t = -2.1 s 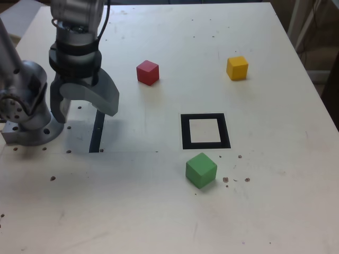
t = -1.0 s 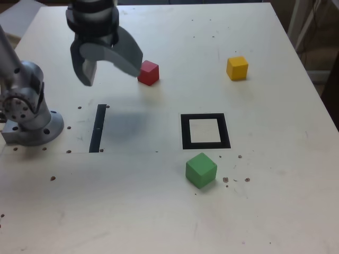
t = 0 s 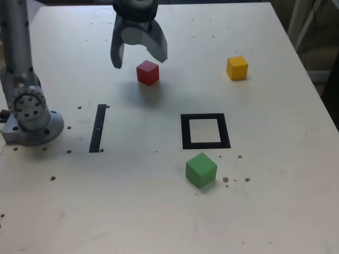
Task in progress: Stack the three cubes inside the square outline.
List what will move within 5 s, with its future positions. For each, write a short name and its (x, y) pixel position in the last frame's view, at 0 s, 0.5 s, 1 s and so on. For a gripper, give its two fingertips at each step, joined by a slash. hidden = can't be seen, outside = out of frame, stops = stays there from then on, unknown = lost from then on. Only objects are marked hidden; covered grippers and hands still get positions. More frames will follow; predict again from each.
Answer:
red cube: (148, 73) (148, 73) (148, 73) (147, 73) (147, 73) (157, 78) (175, 86) (192, 106) (197, 115) (200, 120) (202, 126)
gripper: (162, 72)/(122, 64) (164, 85)/(126, 77) (165, 88)/(131, 82) (155, 88)/(131, 83) (152, 86)/(137, 83) (159, 82)/(142, 79) (180, 96)/(162, 92) (199, 123)/(180, 117) (208, 133)/(190, 127) (213, 139)/(191, 132) (226, 145)/(188, 132)

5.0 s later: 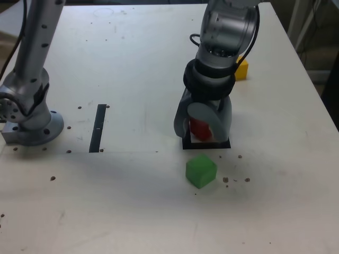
yellow cube: (237, 68) (237, 68) (237, 68) (237, 68) (237, 68) (237, 68) (238, 68) (242, 69) (245, 62) (239, 58) (223, 73)
gripper: (226, 145)/(188, 132) (231, 145)/(187, 131) (226, 105)/(179, 91) (252, 80)/(206, 71) (264, 61)/(224, 58) (255, 68)/(222, 66) (248, 77)/(229, 76) (251, 75)/(238, 75) (245, 75)/(239, 75) (244, 57)/(237, 57) (204, 84)/(198, 82)

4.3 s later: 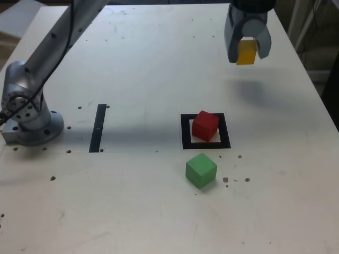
yellow cube: (246, 52) (229, 67) (213, 82) (200, 97) (202, 109) (204, 110) (204, 111) (203, 111) (204, 112) (207, 112) (209, 113)
gripper: (245, 59)/(240, 59) (221, 76)/(214, 74) (200, 94)/(194, 92) (198, 104)/(193, 102) (201, 117)/(195, 115) (206, 116)/(199, 114) (209, 119)/(197, 115) (221, 126)/(197, 117) (239, 127)/(193, 110) (244, 124)/(198, 108) (225, 110)/(176, 95)

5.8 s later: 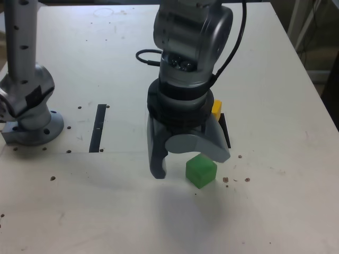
green cube: (201, 170) (201, 170) (201, 170) (201, 170) (201, 170) (200, 170) (202, 143) (203, 109) (205, 75) (207, 82) (209, 89)
gripper: (217, 166)/(162, 166) (222, 151)/(174, 156) (221, 169)/(175, 173) (216, 176)/(179, 180) (205, 175)/(184, 179) (202, 178)/(188, 180) (182, 163)/(171, 163) (191, 122)/(182, 121) (205, 84)/(196, 83) (202, 98)/(194, 96) (207, 100)/(199, 98)

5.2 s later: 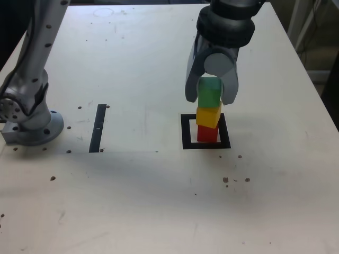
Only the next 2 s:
gripper: (208, 100)/(199, 98) (239, 110)/(196, 99) (243, 109)/(194, 97) (231, 97)/(181, 85) (158, 80)/(106, 66)

